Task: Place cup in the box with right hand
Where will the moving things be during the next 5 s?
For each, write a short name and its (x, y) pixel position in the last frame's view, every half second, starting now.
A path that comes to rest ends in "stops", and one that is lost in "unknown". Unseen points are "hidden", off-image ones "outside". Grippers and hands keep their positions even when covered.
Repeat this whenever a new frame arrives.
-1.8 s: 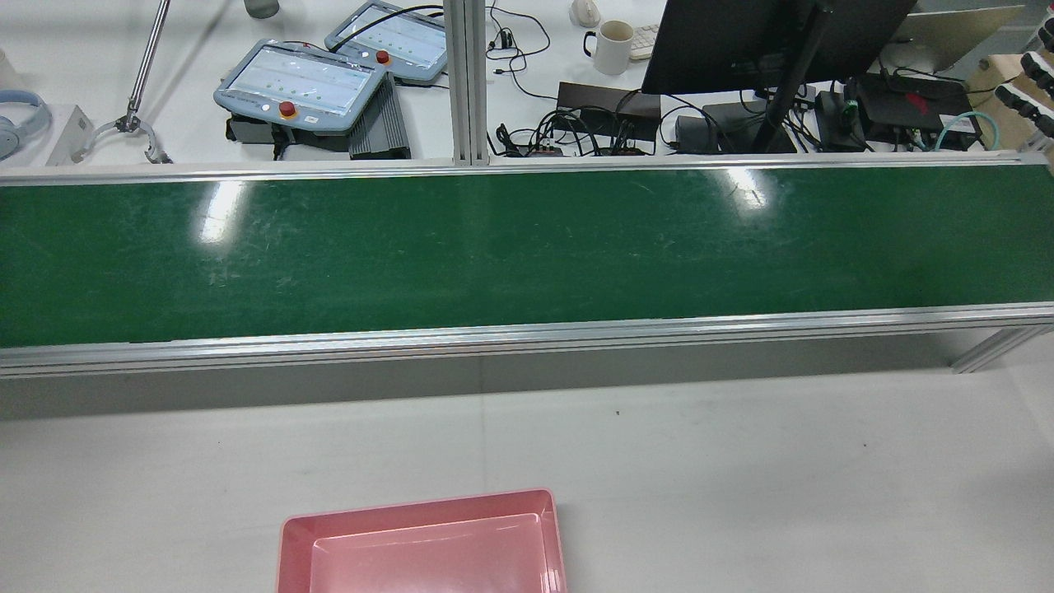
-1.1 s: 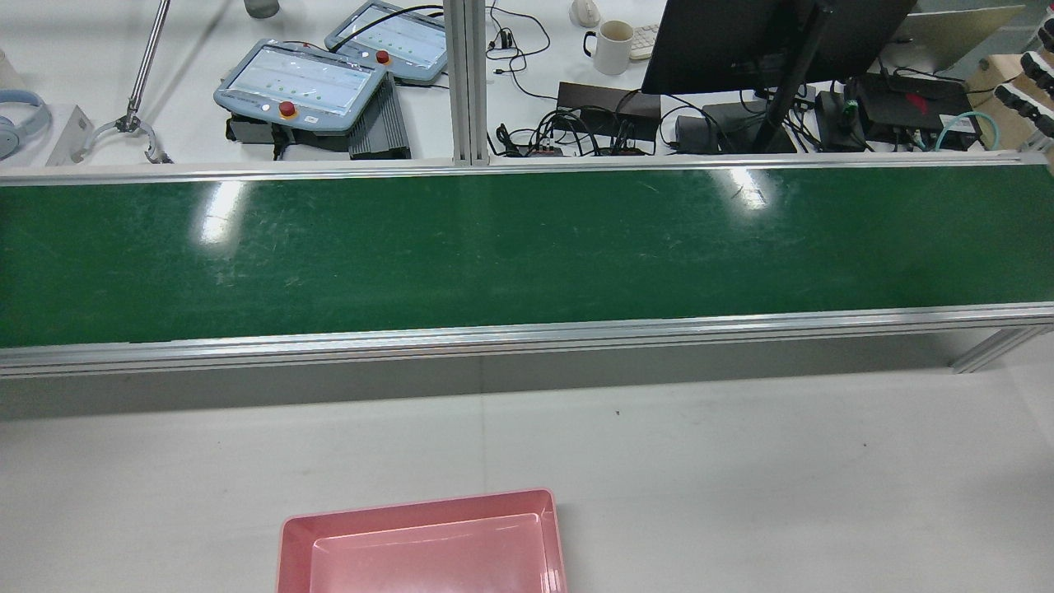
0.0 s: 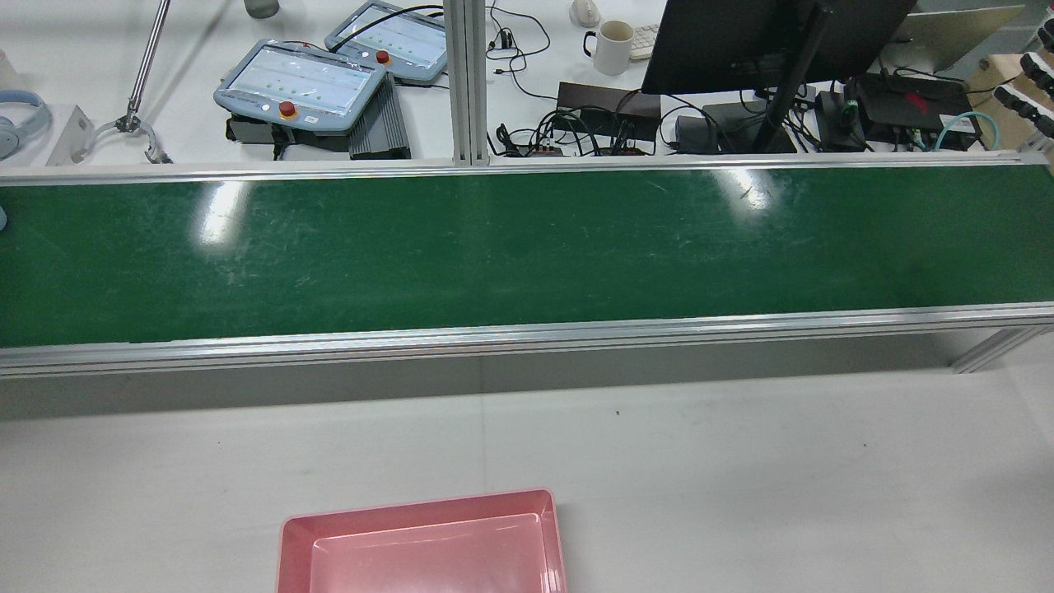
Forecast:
light blue plastic cup: (2, 217) (3, 216) (5, 214) (7, 214) (9, 212) (11, 210) (14, 207) (15, 206) (16, 203) stops

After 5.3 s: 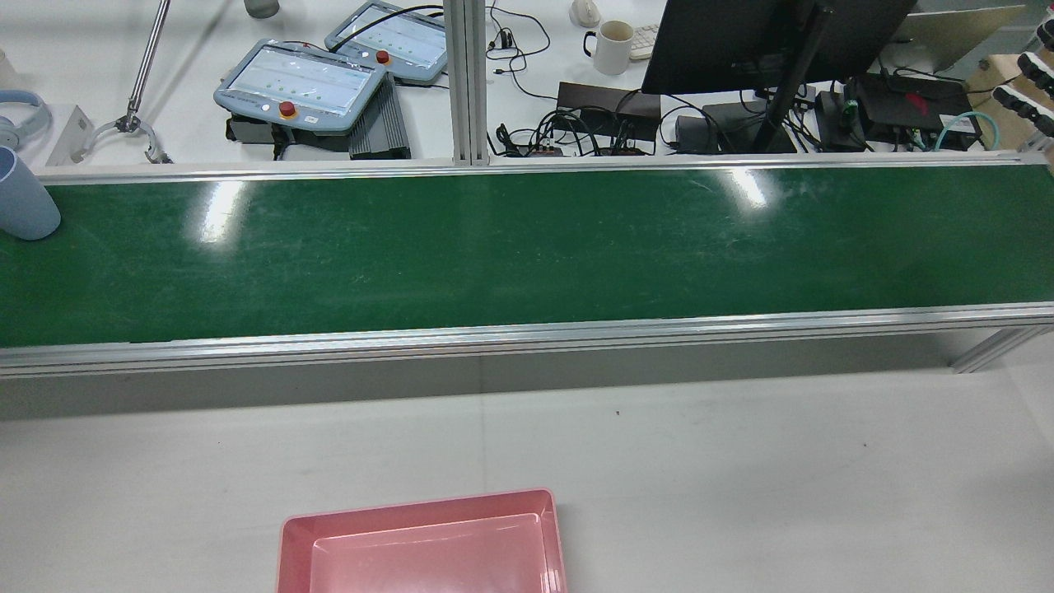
light blue plastic cup: (21, 196) (24, 195) (27, 194) (29, 193) (31, 192) (34, 191) (37, 191) (41, 191) (44, 191) (48, 191) (53, 189)

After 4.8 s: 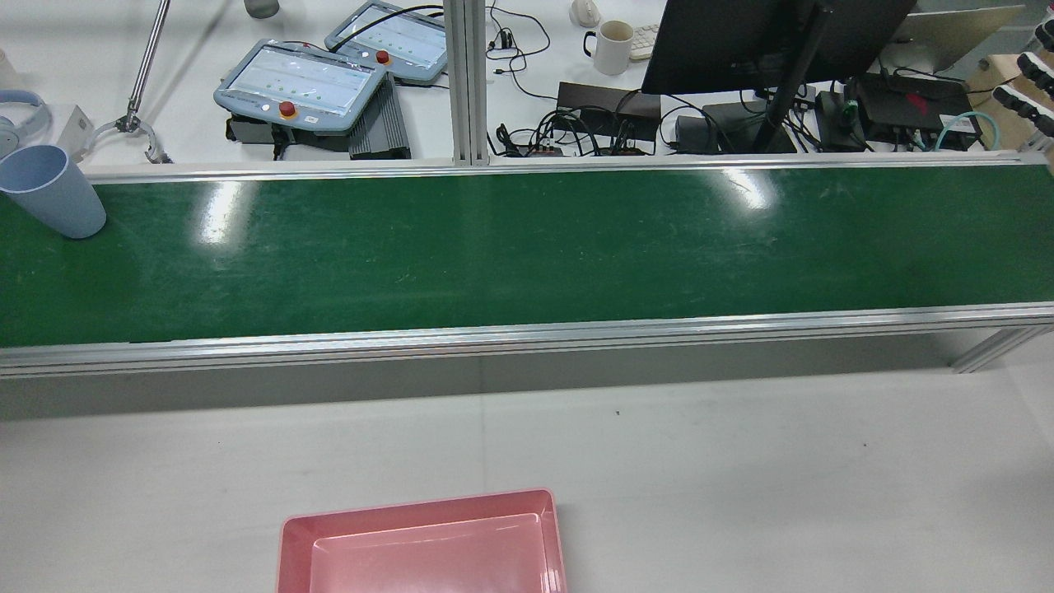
light blue plastic cup: (51, 189) (56, 189) (61, 189) (65, 189) (69, 189) (72, 189) (77, 189) (80, 189) (84, 189) stops

